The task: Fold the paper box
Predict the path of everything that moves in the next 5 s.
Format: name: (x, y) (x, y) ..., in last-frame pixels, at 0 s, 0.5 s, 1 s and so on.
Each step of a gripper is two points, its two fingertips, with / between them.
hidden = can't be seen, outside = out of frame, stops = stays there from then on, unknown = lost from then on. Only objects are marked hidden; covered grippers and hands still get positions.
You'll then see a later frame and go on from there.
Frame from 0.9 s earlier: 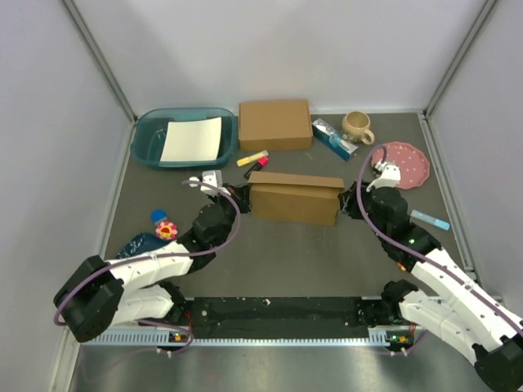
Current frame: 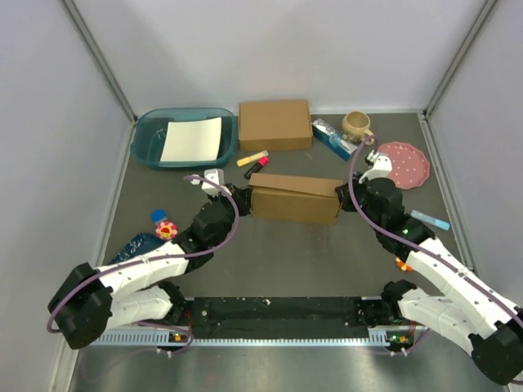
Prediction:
brown cardboard box: (295, 198) (294, 198) (283, 200) (276, 200) stops
robot's left gripper: (248, 190)/(251, 190) (240, 195)/(249, 194) (230, 200)/(240, 200) (218, 200)/(230, 200) (212, 195)/(223, 197) (226, 163)/(226, 163) (238, 187)/(238, 187) (237, 186)/(237, 186) (237, 184)/(237, 184) (238, 182)/(238, 182) (233, 175)/(235, 175)
robot's right gripper: (337, 188)/(337, 188) (337, 185)/(337, 185) (334, 183)/(334, 183) (338, 195)/(338, 195) (339, 189)/(341, 189) (339, 185)/(339, 185) (335, 189)/(335, 189) (320, 162)/(320, 162) (312, 177)/(312, 177) (297, 179)/(297, 179) (298, 179)/(298, 179)

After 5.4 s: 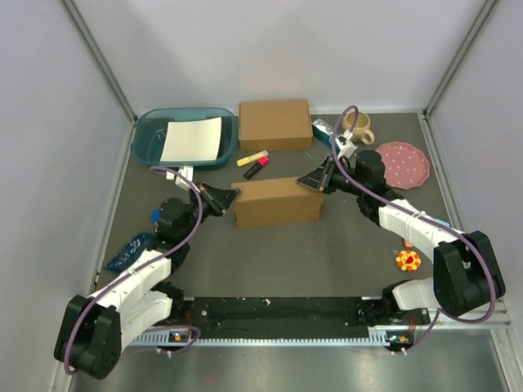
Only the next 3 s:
brown cardboard box: (277, 203) (279, 203) (278, 216) (289, 210) stops
robot's left gripper: (239, 190)/(239, 190) (239, 189)/(239, 189) (243, 214)/(243, 214) (223, 198)/(231, 198) (234, 227)/(243, 223) (239, 232)/(248, 227) (235, 216)/(245, 212)
robot's right gripper: (298, 180)/(298, 180) (301, 183)/(301, 183) (304, 208)/(304, 208) (323, 206)/(334, 208) (325, 202)/(340, 205) (321, 208)/(332, 211) (321, 213)/(332, 216)

